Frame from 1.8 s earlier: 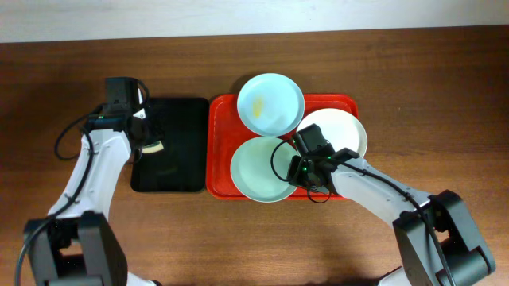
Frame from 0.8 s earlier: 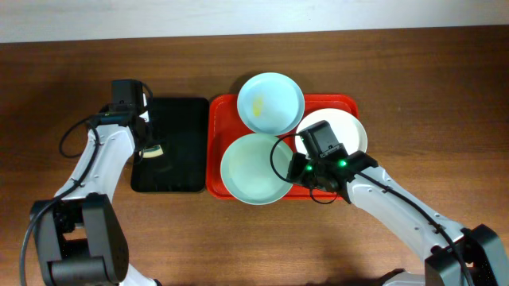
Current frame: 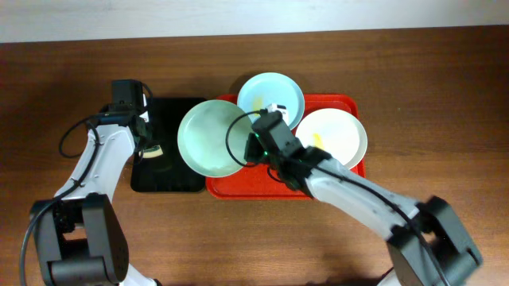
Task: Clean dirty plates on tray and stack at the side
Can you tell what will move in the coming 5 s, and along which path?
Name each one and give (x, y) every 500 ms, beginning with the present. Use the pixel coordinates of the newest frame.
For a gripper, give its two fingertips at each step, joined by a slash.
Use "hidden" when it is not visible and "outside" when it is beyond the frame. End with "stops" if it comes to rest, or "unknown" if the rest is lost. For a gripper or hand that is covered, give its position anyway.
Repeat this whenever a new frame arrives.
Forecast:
pale green plate: (216, 138) (200, 108) (192, 87) (179, 74) (164, 61) (158, 45) (161, 45) (174, 53) (202, 65) (288, 91) (374, 118)
yellow and green sponge: (152, 142) (151, 142) (150, 143) (150, 143) (150, 143) (150, 143) (153, 143) (165, 143) (169, 146) stops
robot's left gripper: (150, 139)/(150, 139) (149, 139)/(149, 139) (150, 140)/(150, 140) (150, 140)/(150, 140) (150, 140)/(150, 140) (150, 140)/(150, 140) (150, 140)/(150, 140) (166, 141)/(166, 141) (170, 145)/(170, 145) stops
robot's right gripper: (252, 139)/(253, 139) (239, 99)/(239, 99) (229, 85)/(230, 85) (217, 64)/(217, 64) (199, 50)/(199, 50) (195, 33)/(195, 33) (195, 33)/(195, 33) (213, 35)/(214, 35) (244, 53)/(245, 53) (364, 82)/(364, 82) (447, 141)/(447, 141)

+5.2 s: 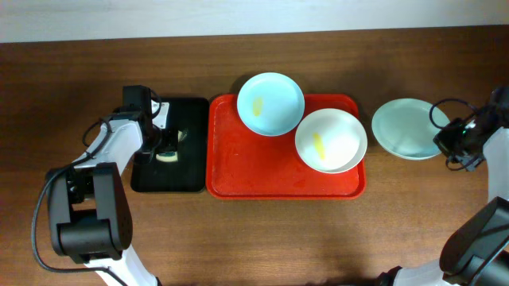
pale green plate: (409, 129) (405, 136) (402, 141) stops
white plate: (332, 140) (332, 140) (332, 140) (332, 140) (329, 145) (323, 157) (322, 160) (331, 145) (336, 137) stops
robot's right gripper: (442, 150)/(442, 150) (429, 152)/(448, 172) (394, 139)/(407, 146) (371, 134)/(384, 136) (363, 141)/(374, 143) (360, 151)/(360, 151) (352, 172)/(353, 172) (362, 156)/(362, 156) (358, 122)/(379, 129) (305, 97)/(315, 98) (302, 103)/(305, 103)

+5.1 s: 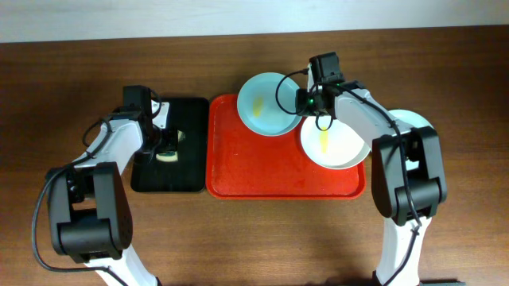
light blue plate: (270, 104) (269, 127) (267, 149) (266, 156) (266, 156) (264, 157) (262, 158) (263, 157) (264, 156) (255, 162) (252, 163)
yellow and green sponge: (169, 146) (169, 146) (169, 146) (169, 146) (169, 146) (169, 146) (169, 146) (169, 146) (169, 146) (160, 115) (149, 94)
robot's left gripper: (171, 145)/(171, 145) (171, 145)/(171, 145) (171, 144)/(171, 144) (171, 144)/(171, 144) (171, 144)/(171, 144) (171, 144)/(171, 144) (171, 144)/(171, 144) (171, 144)/(171, 144) (171, 144)/(171, 144) (164, 124)/(164, 124) (144, 90)/(144, 90)
robot's right gripper: (301, 105)/(305, 105) (298, 111)/(298, 111) (304, 143)/(304, 143) (284, 150)/(307, 153) (290, 160)/(303, 161) (300, 160)/(300, 160) (291, 161)/(296, 162) (298, 154)/(298, 154) (299, 162)/(299, 162) (288, 169)/(289, 169) (287, 168)/(287, 168)

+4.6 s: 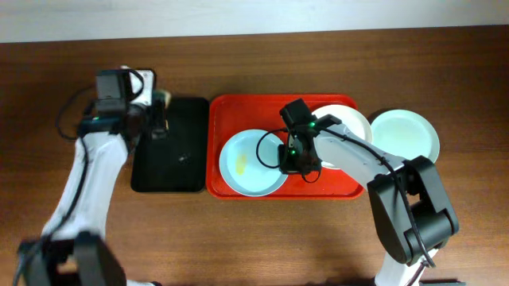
yellow and green sponge: (158, 109) (146, 91) (150, 98) (152, 101) (160, 109) (181, 127) (180, 129) (212, 133) (230, 141) (234, 147) (238, 148)
robot's left gripper: (157, 108)/(157, 108) (145, 93)/(145, 93) (150, 100)/(150, 100) (150, 101)/(150, 101) (157, 111)/(157, 111) (181, 125)/(181, 125) (181, 123)/(181, 123) (211, 123)/(211, 123) (233, 137)/(233, 137) (236, 144)/(236, 144) (241, 147)/(241, 147)

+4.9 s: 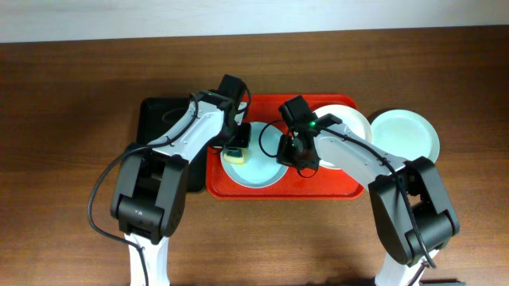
yellow and green sponge: (236, 149) (244, 148) (251, 151) (236, 145) (236, 149) (234, 152) (237, 153) (251, 158) (233, 140) (232, 153) (246, 160)
robot's left gripper: (239, 147)/(239, 147) (250, 147)/(250, 147) (256, 149)/(256, 149) (238, 142)/(238, 142) (236, 149)/(236, 149) (235, 149)/(235, 149) (242, 152)/(242, 152) (255, 154)/(255, 154) (231, 135)/(231, 135) (234, 155)/(234, 155) (248, 160)/(248, 160)

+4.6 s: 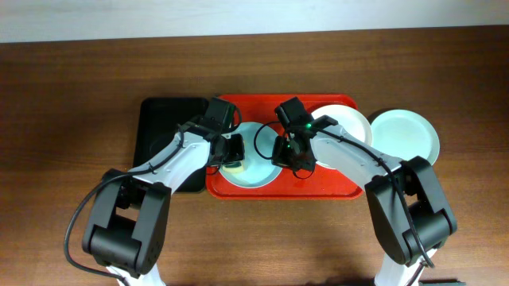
yellow and green sponge: (233, 157) (249, 161) (259, 162) (258, 159) (257, 156) (243, 151) (186, 139) (164, 149) stops
robot's left gripper: (234, 156)/(234, 156) (258, 160)/(258, 160) (244, 149)/(244, 149) (232, 141)/(232, 141) (248, 146)/(248, 146) (251, 143)/(251, 143) (176, 134)/(176, 134) (163, 147)/(164, 147) (148, 136)/(169, 133) (92, 120)/(132, 108) (91, 120)/(132, 108)

